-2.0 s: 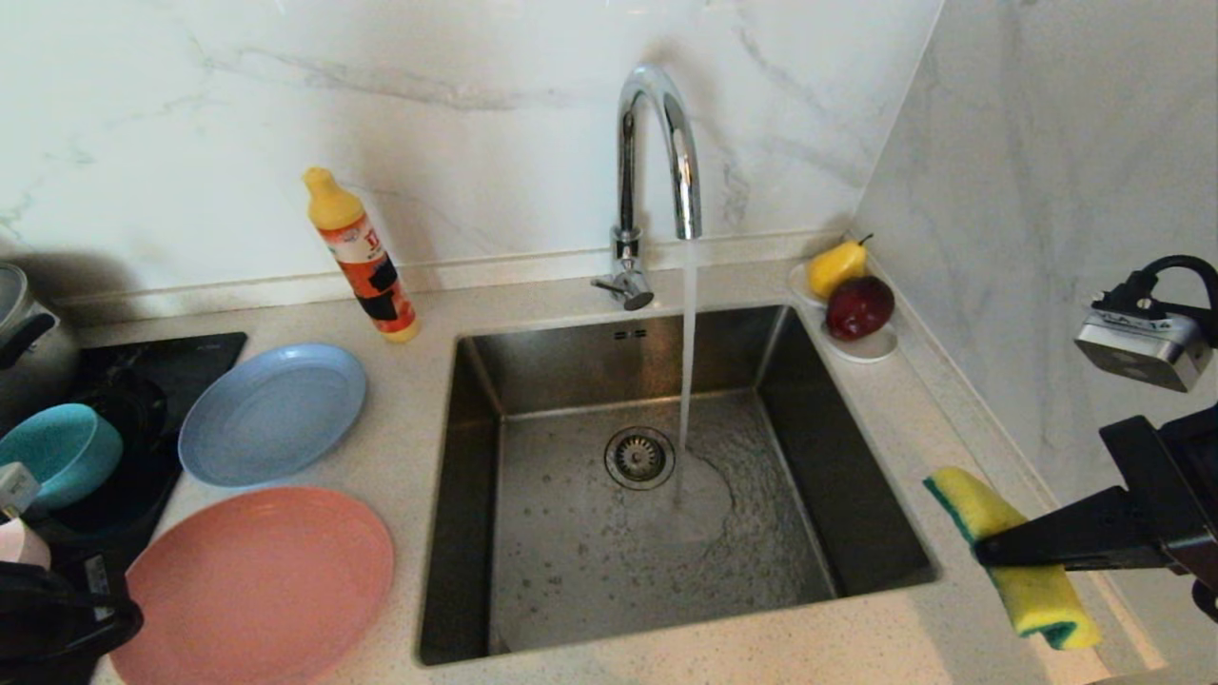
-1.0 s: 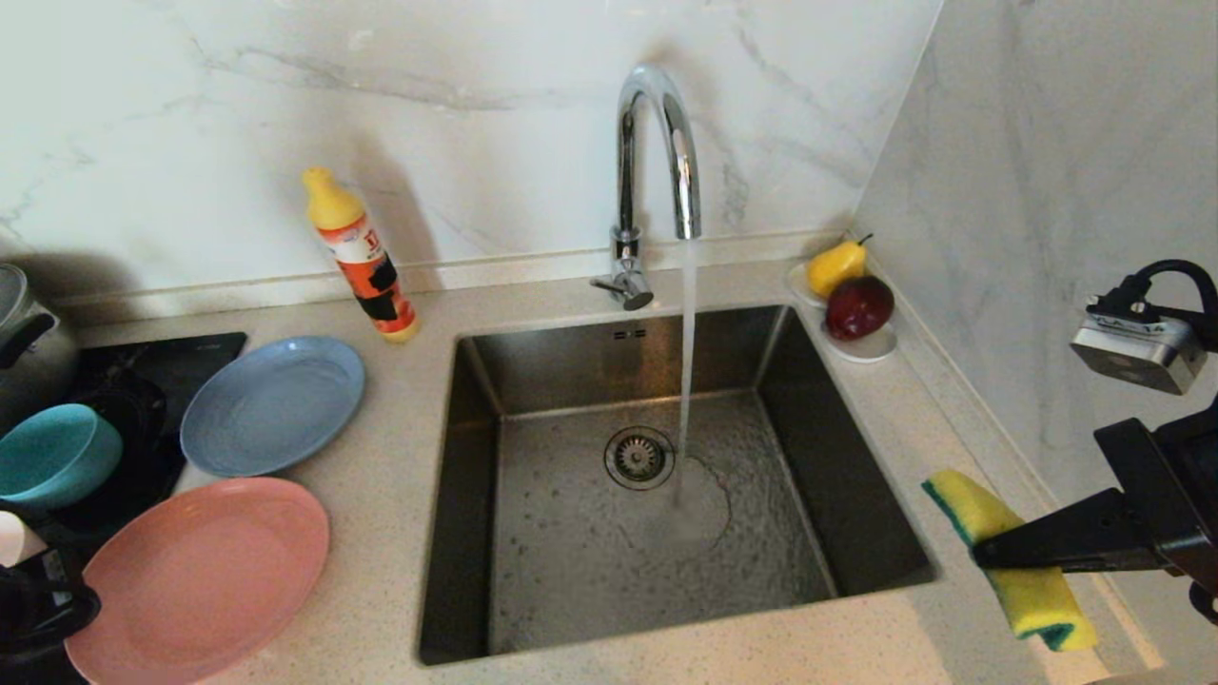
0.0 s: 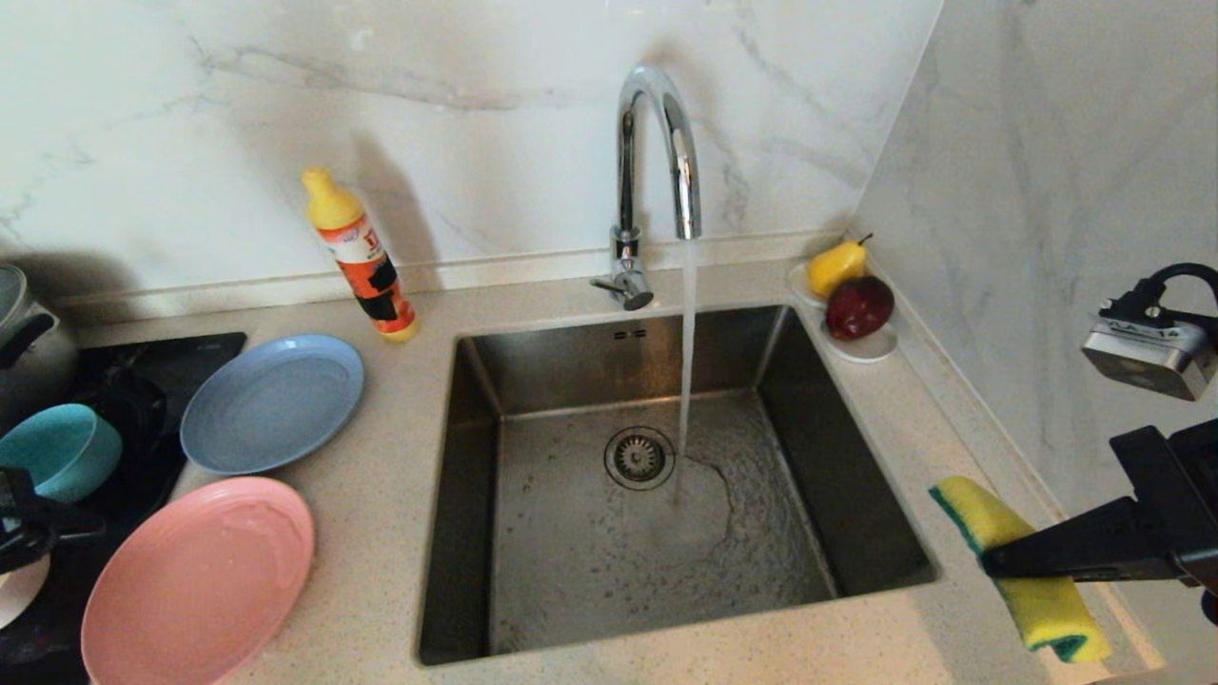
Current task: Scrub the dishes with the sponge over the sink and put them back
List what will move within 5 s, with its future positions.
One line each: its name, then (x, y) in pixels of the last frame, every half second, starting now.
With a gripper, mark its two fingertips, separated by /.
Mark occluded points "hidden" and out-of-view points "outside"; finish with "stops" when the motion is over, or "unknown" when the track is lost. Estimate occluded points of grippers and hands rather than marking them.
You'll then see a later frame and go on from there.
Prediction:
yellow and green sponge: (1018, 569) (1024, 571) (1033, 573) (1048, 573) (1062, 573) (1065, 579) (1062, 591) (1056, 601) (1021, 597) (996, 579) (983, 553)
robot's left gripper: (33, 557)/(95, 523) (143, 358)/(145, 357) outside outside outside stops
robot's right gripper: (995, 562)/(997, 563) (1002, 557)/(1003, 558) (1007, 570)/(1008, 571) (1021, 580)/(1023, 581) (1036, 577)/(1038, 578) (1074, 574)/(1076, 574) (1082, 590)/(1084, 589) (1048, 599)/(1051, 599) (1013, 593)/(1015, 593) (990, 579)/(992, 579) (977, 555)/(979, 555)

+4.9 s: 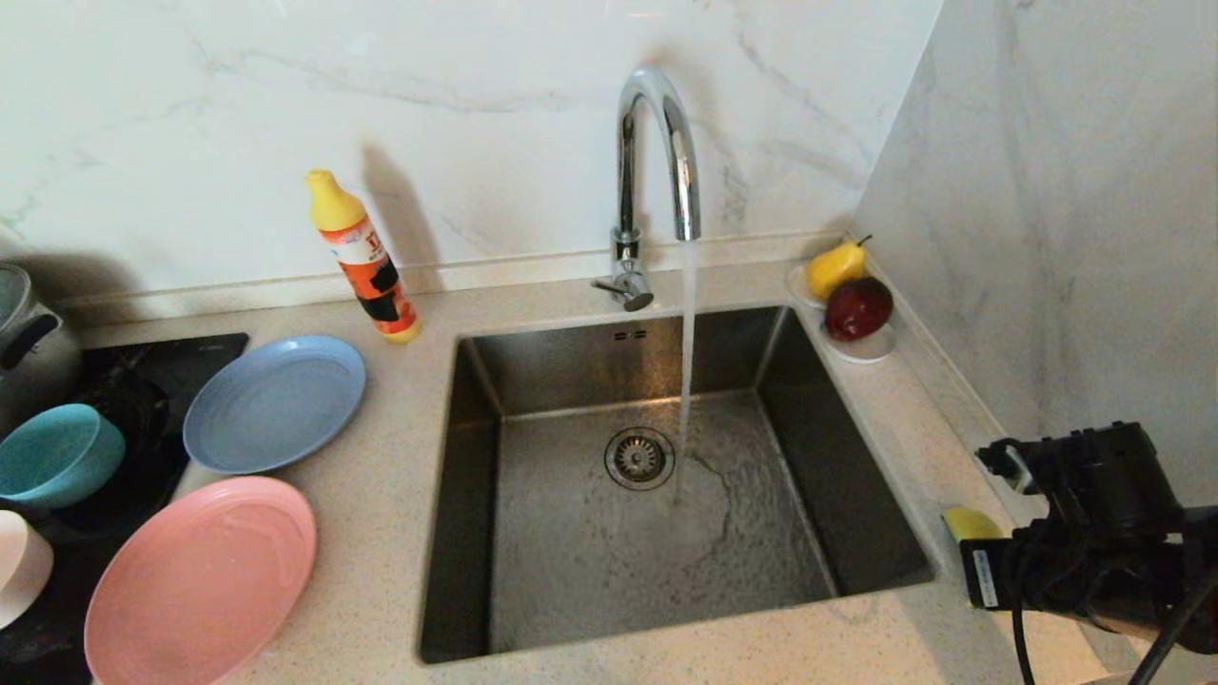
yellow and green sponge: (986, 559) (976, 538) (969, 535) (950, 530) (935, 531) (922, 534) (917, 535) (919, 535) (841, 558) (814, 556) (814, 556)
robot's right gripper: (981, 560)/(983, 560) (971, 541)/(973, 541) (966, 537)/(967, 537) (944, 532)/(986, 532) (926, 529)/(1006, 528) (924, 520)/(1018, 520) (924, 517)/(1025, 517) (926, 514)/(1030, 514) (923, 509)/(1027, 509) (951, 524)/(1026, 524) (1047, 553)/(1048, 553)

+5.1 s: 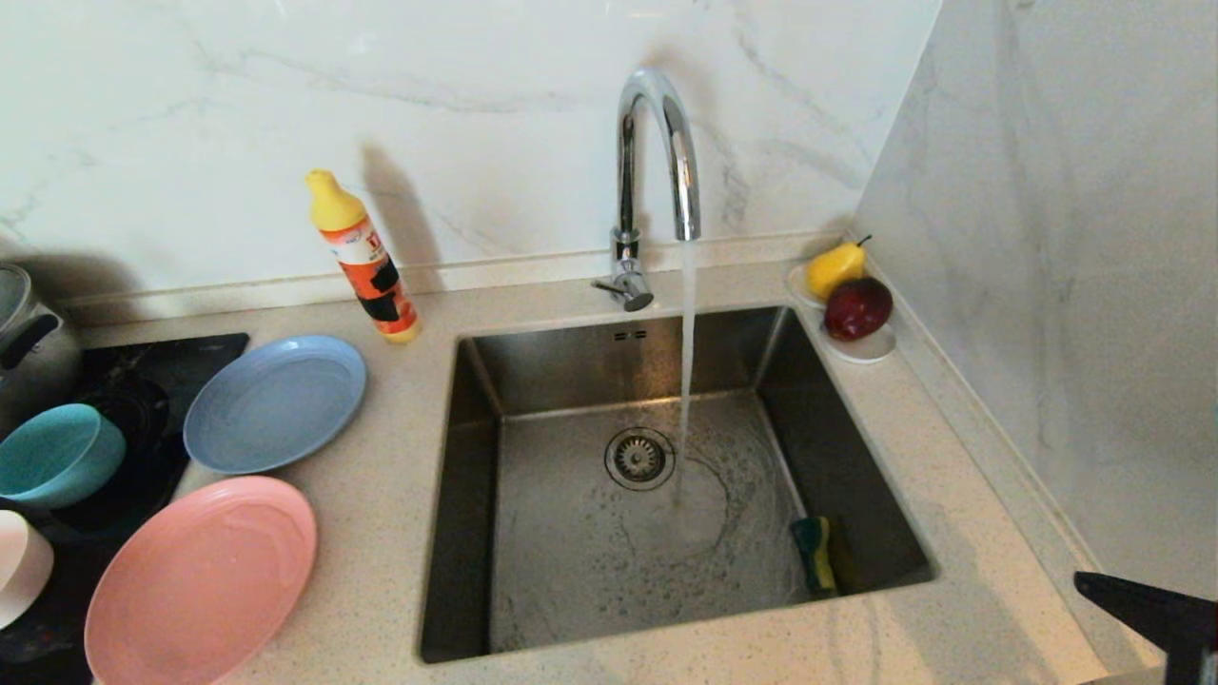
robot's left gripper: outside outside outside outside outside outside (122, 379)/(122, 380) (474, 300)/(475, 300) (581, 335)/(581, 335) (605, 318)/(606, 318) (605, 286)/(606, 286)
robot's right gripper: (1086, 578)/(1088, 578) outside outside stops

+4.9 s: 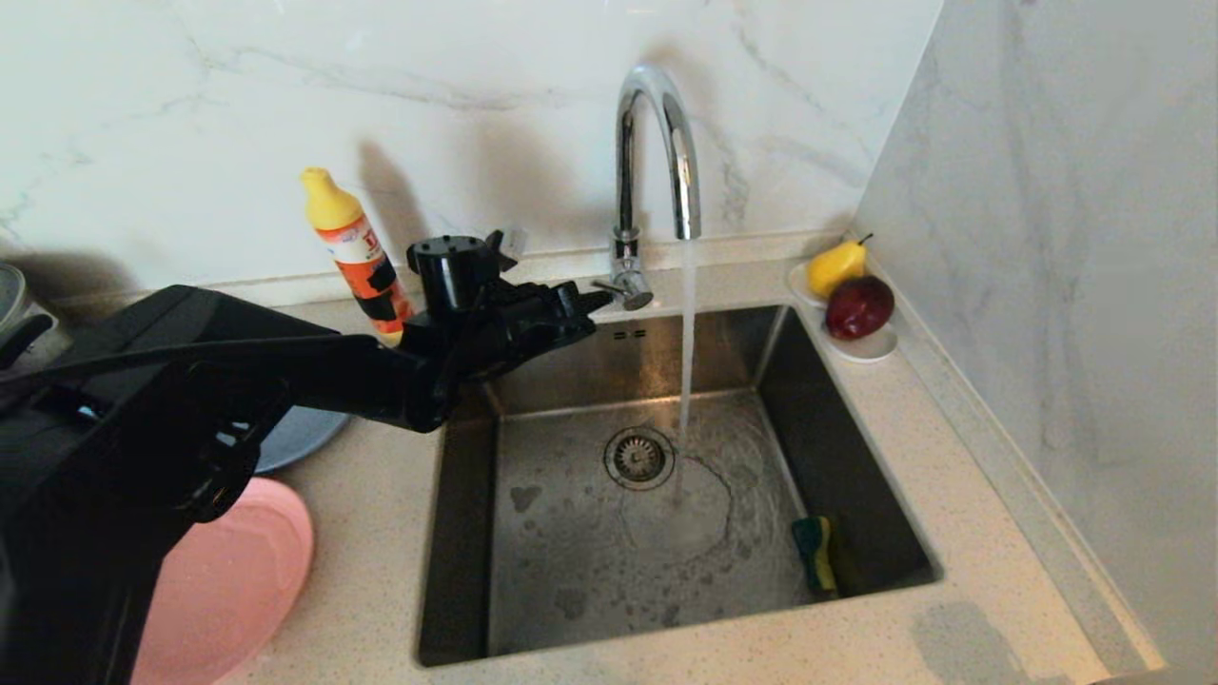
robot's left gripper: (602, 295)/(603, 294) (610, 268)/(611, 268) (606, 261)/(607, 261) (596, 240)/(596, 240) (443, 165)/(444, 165) outside outside (8, 412)/(11, 412) (87, 454)/(100, 449) (103, 483)/(167, 444) (140, 494)/(214, 438)

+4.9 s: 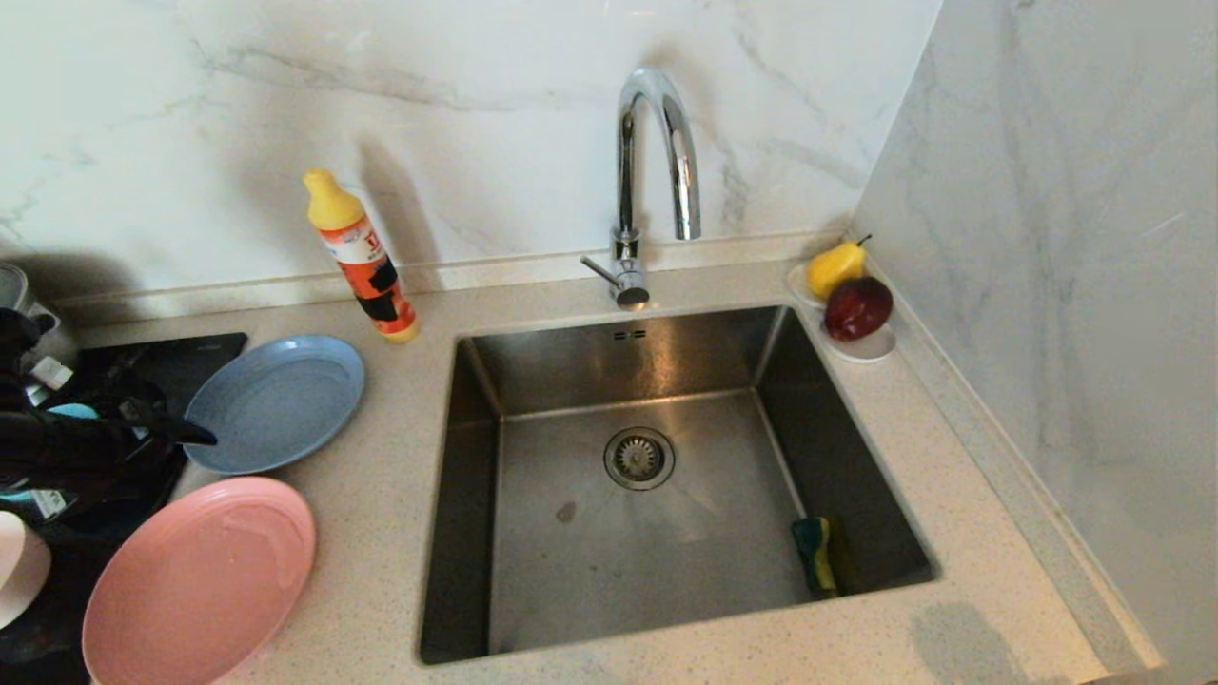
pink plate: (200, 584) (200, 584) (200, 584) (200, 584) (200, 584) (200, 584) (200, 584) (200, 584) (201, 584) (215, 568) (231, 547)
blue plate: (274, 403) (274, 403) (275, 403) (283, 398) (271, 397) (233, 390) (185, 441) (153, 509) (163, 544) (187, 556) (213, 547)
robot's left gripper: (136, 494)/(209, 439) (162, 489)/(237, 430) (176, 482)/(250, 423) (202, 465)/(238, 437) (190, 442)/(192, 441) (137, 420)/(138, 419) (75, 460)/(76, 459) (19, 558)/(21, 557) (32, 596)/(34, 595) (72, 589)/(74, 588) (100, 591)/(101, 590)

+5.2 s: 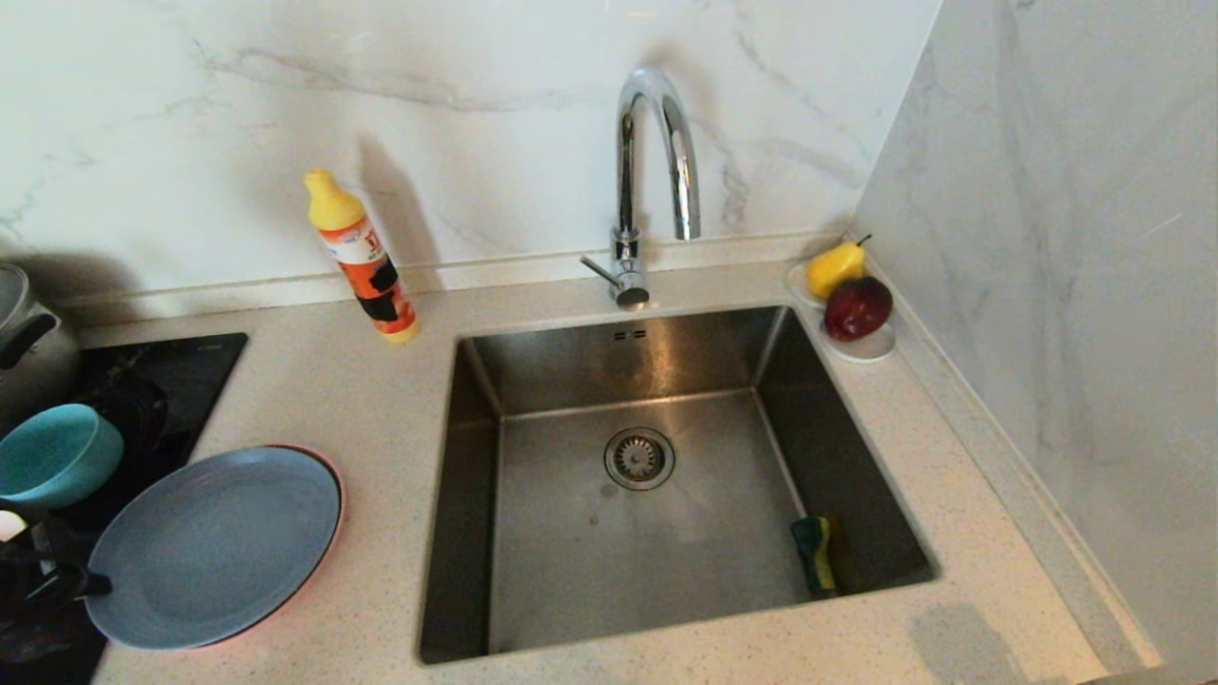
pale pink bowl: (8, 569) (8, 569) (8, 569) (8, 569) (8, 569) (8, 569) (8, 569) (7, 574) (2, 593) (1, 590) (15, 573)
robot's left gripper: (98, 593)/(102, 590) (68, 596)/(131, 551) (44, 495)/(45, 494) (10, 477)/(12, 476) outside/(44, 511) outside/(60, 526) outside/(86, 543) (2, 594)/(66, 557) (27, 572)/(29, 571) (18, 562)/(19, 561) (34, 527)/(36, 526)

